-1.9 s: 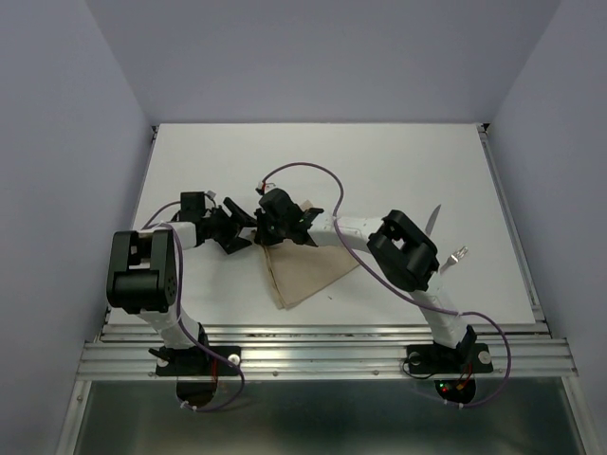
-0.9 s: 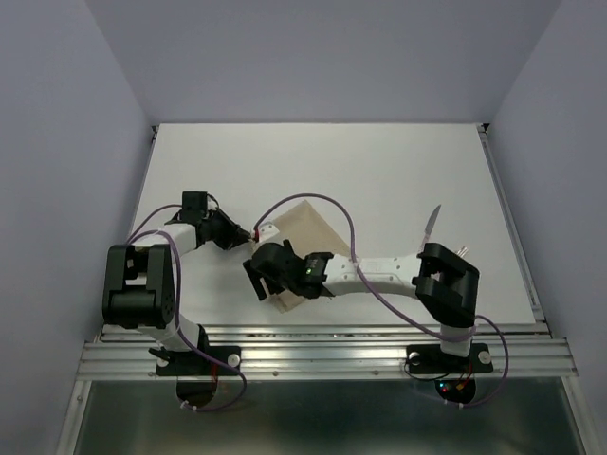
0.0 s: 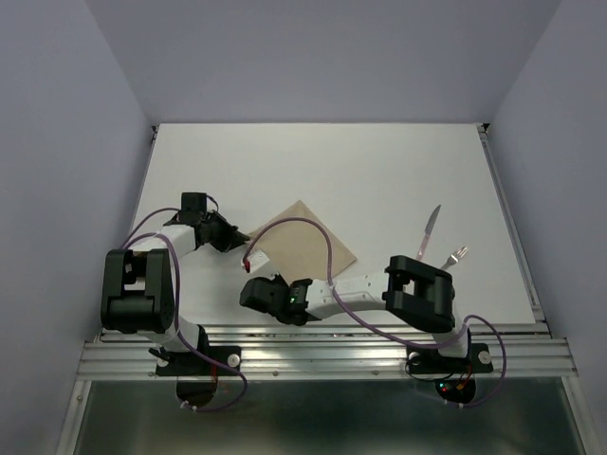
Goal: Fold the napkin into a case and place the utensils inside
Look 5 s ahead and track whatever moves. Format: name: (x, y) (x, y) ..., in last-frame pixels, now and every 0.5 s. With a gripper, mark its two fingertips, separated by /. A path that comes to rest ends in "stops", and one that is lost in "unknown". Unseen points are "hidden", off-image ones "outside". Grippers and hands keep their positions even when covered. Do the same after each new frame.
robot's left gripper: (248, 239)/(248, 239) (246, 242)/(246, 242) (242, 240)/(242, 240) (241, 238)/(241, 238) (242, 241)/(242, 241) (242, 241)/(242, 241) (242, 242)/(242, 242) (243, 242)/(243, 242) (240, 244)/(245, 238) (230, 247)/(243, 230) (229, 250)/(238, 240)
robot's right gripper: (275, 292)/(275, 292) (279, 291)/(279, 291) (273, 292)/(273, 292) (277, 286)/(281, 284) (261, 286)/(281, 273) (244, 268)/(267, 253) (245, 258)/(263, 243) (253, 246)/(255, 244) (256, 247)/(256, 247) (260, 248)/(260, 248) (260, 249)/(260, 249)

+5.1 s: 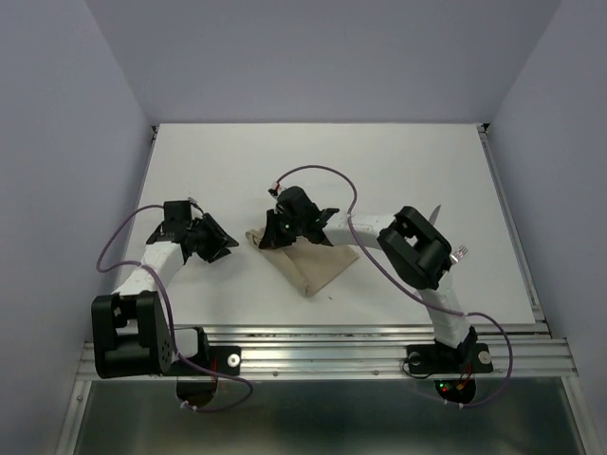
robot's left gripper: (230, 250)/(237, 243) (241, 249)/(241, 249) (256, 246)/(256, 246) (259, 244)/(259, 244) (259, 243)/(259, 243) (260, 243)/(260, 243) (260, 238)/(260, 238) (258, 223)/(259, 222) (271, 227)/(271, 227) stops
robot's right gripper: (259, 248)/(259, 248) (259, 257)/(259, 257) (261, 258)/(261, 258) (257, 253)/(265, 255) (262, 248)/(274, 249) (261, 252)/(272, 252) (268, 254)/(268, 254) (267, 254)/(267, 254) (267, 255)/(267, 255) (268, 254)/(268, 254) (270, 249)/(270, 249)

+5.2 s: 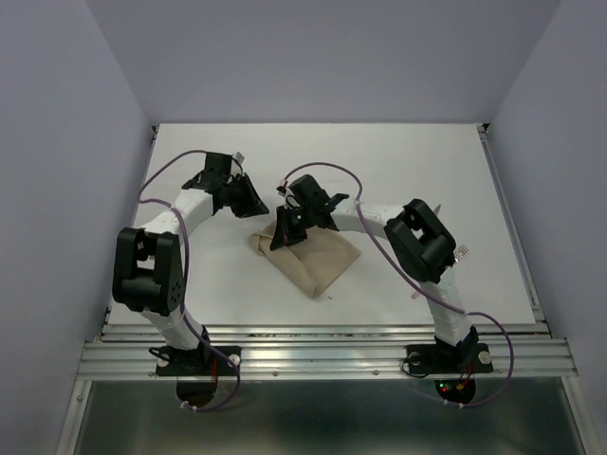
beige cloth napkin: (308, 251) (310, 251) (312, 249) (316, 247) (321, 244) (326, 241) (327, 240) (328, 239) (326, 242) (316, 250) (315, 250)
robot's left gripper: (268, 211)/(268, 211) (260, 217)/(262, 216) (258, 227)/(259, 226) (260, 228)/(261, 228) (269, 234)/(270, 234) (273, 236)/(275, 235) (277, 232)/(278, 231) (285, 230)/(286, 230) (282, 231)/(283, 230) (280, 237)/(295, 235) (286, 235)/(304, 235)
robot's right gripper: (271, 249)/(271, 249) (273, 246)/(273, 246) (275, 245)/(275, 245) (283, 239)/(283, 239) (287, 241)/(288, 241) (286, 230)/(302, 230) (317, 232)/(334, 230) (352, 226)/(366, 227) (352, 241)/(353, 241) (344, 256)/(345, 256) (343, 256)/(344, 257)

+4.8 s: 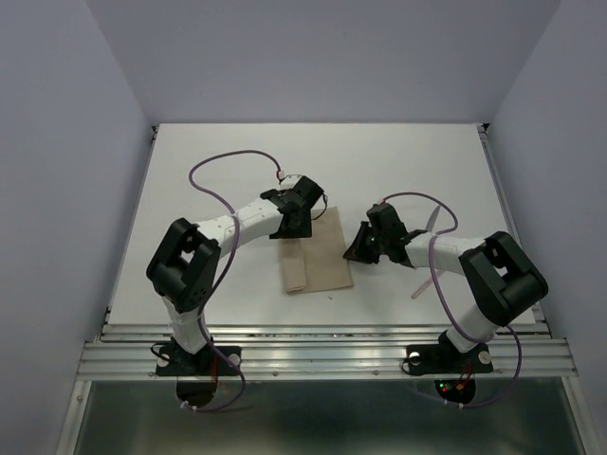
robot's left gripper: (281, 235)/(301, 234) (289, 235)/(301, 236) (290, 238)/(292, 238) (294, 239)/(294, 239) (302, 237)/(302, 237) (305, 239)/(305, 239) (307, 238)/(307, 238) (307, 238)/(307, 238) (307, 238)/(307, 238) (309, 236)/(309, 236) (309, 231)/(317, 231)
robot's right gripper: (343, 256)/(344, 257) (342, 256)/(344, 257) (342, 256)/(344, 257) (342, 256)/(344, 257) (342, 256)/(344, 257) (342, 256)/(344, 257) (335, 250)/(351, 256) (320, 263)/(320, 263) (305, 277)/(305, 277) stops

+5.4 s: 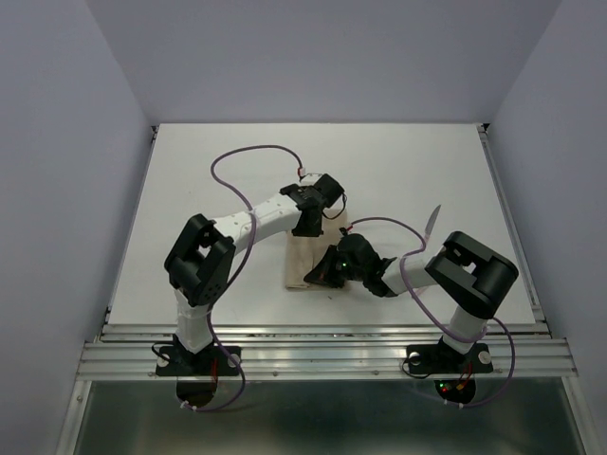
robot's left gripper: (304, 234)/(308, 235) (295, 258)/(295, 258) (296, 255)/(296, 255) (300, 276)/(300, 276) (295, 283)/(295, 283) (292, 269)/(292, 269) (265, 213)/(265, 213) (270, 220)/(270, 220) (288, 218)/(288, 218) (292, 219)/(292, 219) (299, 217)/(299, 217)

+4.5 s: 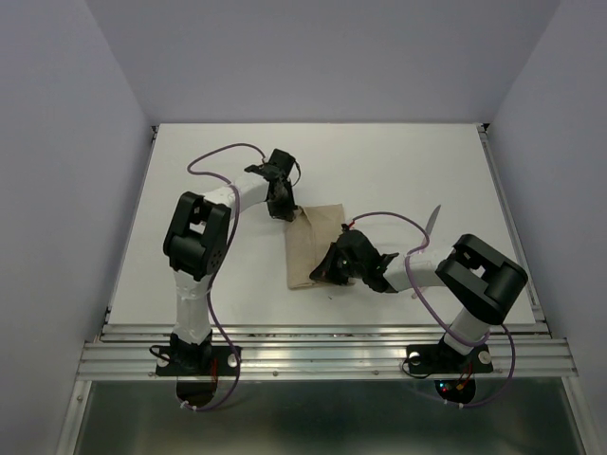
robot's left gripper: (292, 219)/(292, 219) (299, 217)/(299, 217) (303, 218)/(303, 218) (303, 218)/(303, 218) (303, 218)/(303, 218) (303, 218)/(303, 218) (303, 218)/(303, 218) (305, 208)/(305, 208) (308, 212)/(308, 212) (310, 212)/(310, 212) (315, 211)/(315, 211)
robot's right gripper: (311, 275)/(311, 275) (313, 273)/(313, 273) (313, 231)/(315, 232) (317, 219)/(317, 219) (314, 215)/(314, 215) (316, 210)/(316, 210) (322, 213)/(322, 213) stops

